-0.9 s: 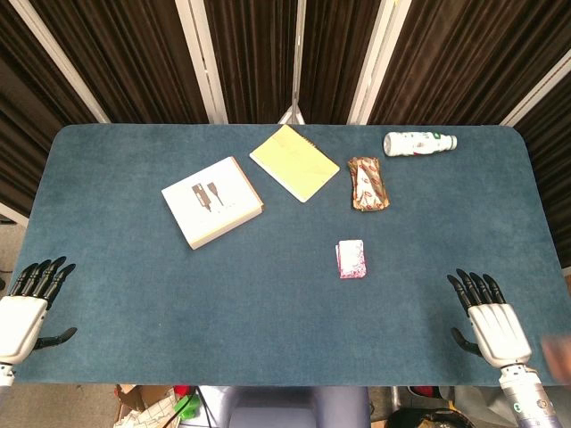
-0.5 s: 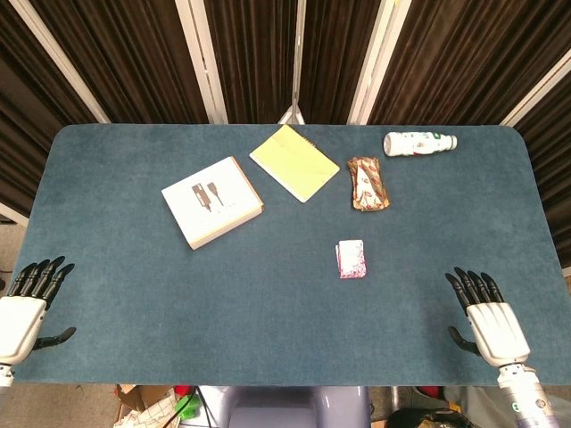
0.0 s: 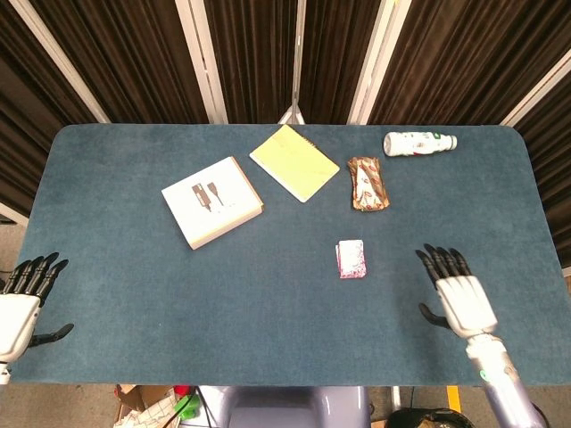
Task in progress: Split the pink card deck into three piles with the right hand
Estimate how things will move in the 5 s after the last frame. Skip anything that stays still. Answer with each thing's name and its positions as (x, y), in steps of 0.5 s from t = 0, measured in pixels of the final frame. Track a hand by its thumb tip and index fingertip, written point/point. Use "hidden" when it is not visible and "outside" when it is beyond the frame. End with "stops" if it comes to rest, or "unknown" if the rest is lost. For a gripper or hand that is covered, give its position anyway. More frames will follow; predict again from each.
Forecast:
pink patterned card pile: (352, 259) (352, 259) (352, 259) (352, 259) (352, 259) (355, 259) (357, 259) (366, 258) (392, 259) (395, 264) (395, 264)
right robot hand: (420, 304)/(417, 251) (362, 292)/(355, 242) (350, 284)/(342, 235) (347, 282)/(339, 235) (352, 281)/(343, 236) (355, 282)/(348, 240) (357, 281)/(349, 239) (368, 279)/(360, 237) (393, 279)/(386, 238) (396, 284)/(388, 240) (384, 284)/(377, 235)

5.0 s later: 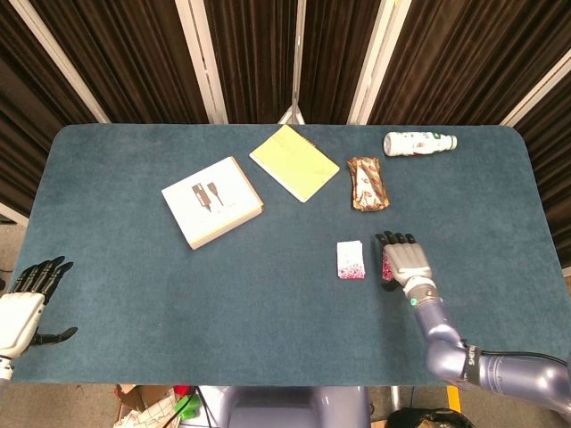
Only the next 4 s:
pink patterned card pile: (351, 259) (351, 259) (352, 262) (350, 263) (339, 275) (321, 294) (314, 300) stops
right robot hand: (384, 284)/(377, 235) (357, 286)/(347, 238) (353, 283)/(344, 242) (354, 283)/(345, 242) (344, 296)/(333, 254) (327, 315)/(313, 272) (321, 326)/(304, 281) (334, 325)/(316, 277) (368, 300)/(355, 249)

